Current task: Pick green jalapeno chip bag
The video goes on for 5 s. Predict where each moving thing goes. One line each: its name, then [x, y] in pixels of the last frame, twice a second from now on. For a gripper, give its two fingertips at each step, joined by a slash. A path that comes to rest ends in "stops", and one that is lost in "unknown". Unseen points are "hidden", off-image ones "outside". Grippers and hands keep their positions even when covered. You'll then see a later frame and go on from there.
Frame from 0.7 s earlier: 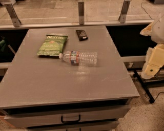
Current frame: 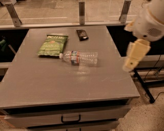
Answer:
green jalapeno chip bag: [53, 45] [53, 45] [53, 45] [53, 45] [53, 45] [53, 45] [53, 45] [53, 45] [52, 46] [52, 44] [53, 41]
robot gripper: [127, 70]/[125, 29] [102, 59]/[103, 21] [77, 49]/[80, 13] [70, 48]/[76, 18] [58, 47]/[66, 23] [52, 49]/[60, 28] [47, 51]/[56, 31] [45, 51]/[53, 34] [47, 51]/[52, 39] [48, 48]/[51, 42] [49, 44]/[52, 39]

